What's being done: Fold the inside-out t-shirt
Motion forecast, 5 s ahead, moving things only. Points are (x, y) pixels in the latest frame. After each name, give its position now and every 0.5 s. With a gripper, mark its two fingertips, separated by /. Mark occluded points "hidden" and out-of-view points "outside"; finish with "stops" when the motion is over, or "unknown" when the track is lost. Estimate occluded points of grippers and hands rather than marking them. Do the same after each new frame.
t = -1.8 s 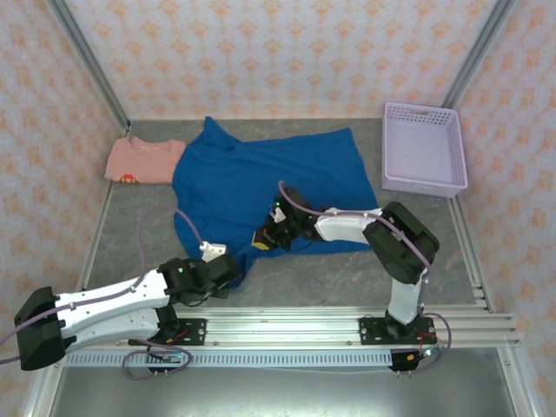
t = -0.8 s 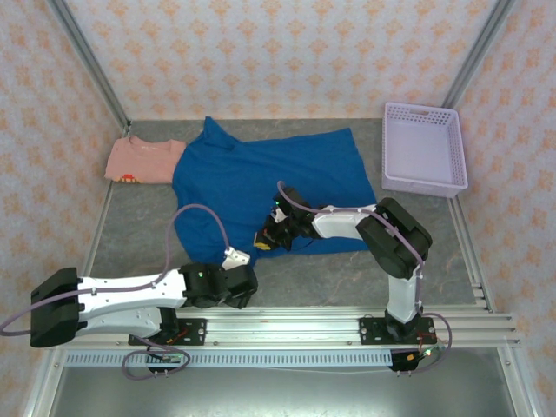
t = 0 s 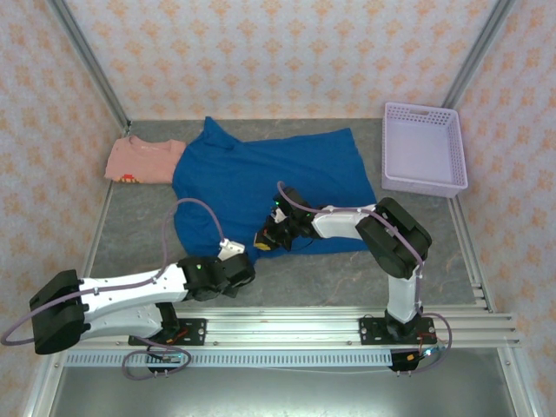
robot's left gripper: (223, 272)/(234, 276) (228, 273)/(229, 273) (226, 270)/(226, 270) (221, 269)/(221, 269) (222, 269)/(222, 269) (223, 269)/(223, 269) (221, 262)/(221, 262) (197, 228)/(197, 228) (197, 203)/(197, 203) (199, 190)/(199, 190) (198, 181)/(198, 181)
robot's right gripper: (256, 244)/(256, 244) (256, 244)/(256, 244) (259, 240)/(265, 243) (351, 221)/(364, 230) (383, 241)/(396, 251) (385, 243)/(392, 248) (387, 248)/(389, 249) (386, 226)/(387, 227) (375, 201)/(376, 201) (371, 196)/(372, 196) (374, 192)/(375, 192)

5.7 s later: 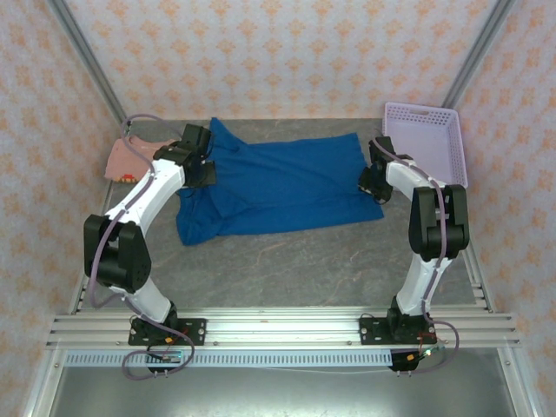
blue t-shirt: (270, 185) (270, 185) (270, 185) (270, 185) (270, 185) (270, 185) (270, 185) (270, 184) (271, 184) (272, 185) (277, 194)
robot's left gripper: (201, 179)/(201, 179) (203, 172)/(203, 172) (203, 173)/(210, 172) (170, 181)/(186, 175) (162, 211)/(177, 200) (163, 213)/(178, 202) (166, 219)/(181, 208) (179, 226)/(194, 216) (200, 226)/(215, 218) (186, 232)/(200, 223) (177, 241)/(191, 232)
robot's right gripper: (365, 189)/(372, 193) (365, 185)/(374, 189) (342, 179)/(354, 182) (242, 214)/(255, 201) (223, 217)/(232, 204) (227, 210)/(229, 208) (236, 192)/(237, 192) (244, 170)/(255, 169) (293, 199)/(306, 197) (346, 208)/(357, 212) (354, 226)/(365, 229)

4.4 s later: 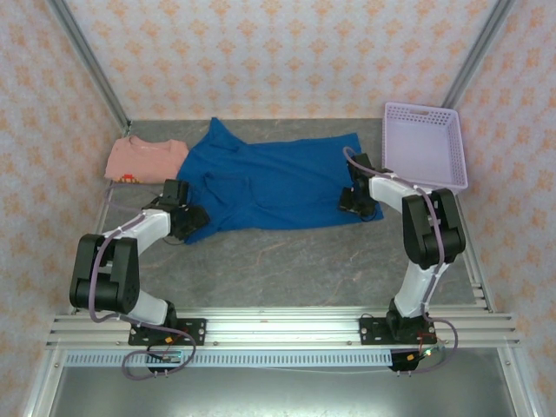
blue t-shirt: (271, 183) (277, 193) (279, 199) (279, 200) (280, 201) (279, 210) (277, 223) stops
robot's left gripper: (189, 228)/(203, 219) (180, 241)/(195, 232) (189, 213)/(202, 207) (206, 210)/(219, 205) (209, 237)/(222, 232) (202, 254)/(216, 247) (189, 237)/(205, 228) (207, 170)/(221, 163) (216, 168)/(229, 163) (223, 164)/(228, 162) (225, 160)/(226, 160)
robot's right gripper: (344, 209)/(356, 212) (354, 221)/(364, 224) (317, 207)/(332, 209) (309, 207)/(323, 208) (364, 234)/(375, 238) (367, 248)/(376, 253) (365, 226)/(378, 232) (346, 191)/(359, 196) (343, 192)/(356, 197) (340, 194)/(353, 199) (344, 182)/(358, 186)

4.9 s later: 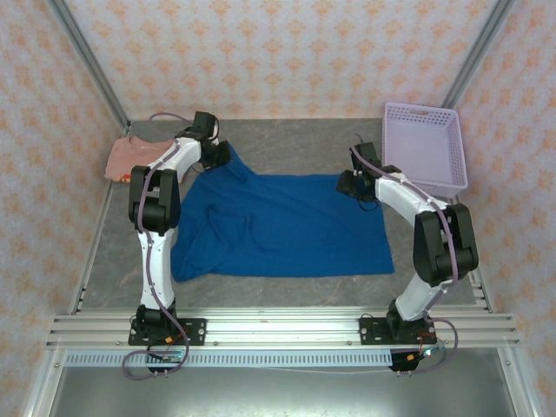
blue t-shirt: (277, 223) (277, 223) (277, 223) (277, 223) (277, 223) (277, 223) (279, 228) (280, 236) stops
robot's left gripper: (225, 161)/(226, 161) (232, 153)/(232, 153) (234, 151)/(234, 151) (234, 151)/(234, 151) (234, 151)/(234, 151) (226, 151)/(226, 151) (215, 169)/(215, 169) (213, 203)/(213, 203) (213, 221)/(213, 221) (212, 239)/(212, 239) (213, 240)/(213, 240)
robot's right gripper: (343, 186)/(357, 191) (345, 183)/(359, 187) (360, 170)/(373, 174) (362, 173)/(375, 177) (365, 173)/(369, 174) (368, 173)/(370, 173) (374, 177)/(376, 178) (377, 194)/(379, 195) (379, 210)/(381, 211) (377, 222)/(387, 225) (363, 214)/(373, 217)

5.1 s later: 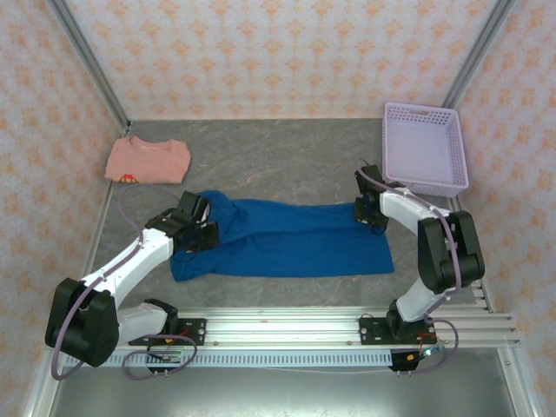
robot's left gripper: (213, 240)/(213, 240) (210, 250)/(218, 249) (214, 210)/(231, 207) (222, 208)/(240, 209) (221, 217)/(224, 217) (207, 222)/(207, 222) (183, 228)/(197, 225) (183, 238)/(206, 231) (186, 249)/(210, 240) (198, 243)/(217, 236) (209, 229)/(212, 227)
robot's right gripper: (363, 217)/(372, 220) (361, 217)/(372, 220) (354, 209)/(365, 212) (351, 209)/(363, 212) (351, 209)/(362, 212) (350, 209)/(362, 212) (337, 211)/(349, 213) (243, 246)/(255, 242) (233, 238)/(244, 235) (249, 230)/(258, 229) (252, 235)/(264, 231)

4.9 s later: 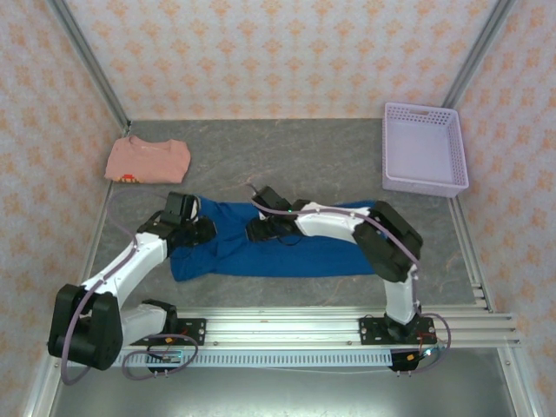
robot's left gripper: (208, 232)/(212, 231) (207, 229)/(208, 229) (208, 230)/(208, 230) (202, 226)/(203, 226) (196, 226)/(204, 223) (191, 234)/(210, 226) (198, 239)/(208, 236) (207, 235)/(208, 235) (211, 238)/(211, 238) (211, 238)/(211, 238) (205, 236)/(205, 236)
robot's right gripper: (251, 233)/(263, 230) (223, 244)/(233, 236) (223, 246)/(227, 243) (233, 244)/(233, 244) (239, 255)/(241, 253) (242, 255)/(247, 250) (243, 256)/(248, 251) (245, 254)/(250, 250) (242, 254)/(250, 248) (236, 265)/(241, 261) (237, 256)/(238, 255)

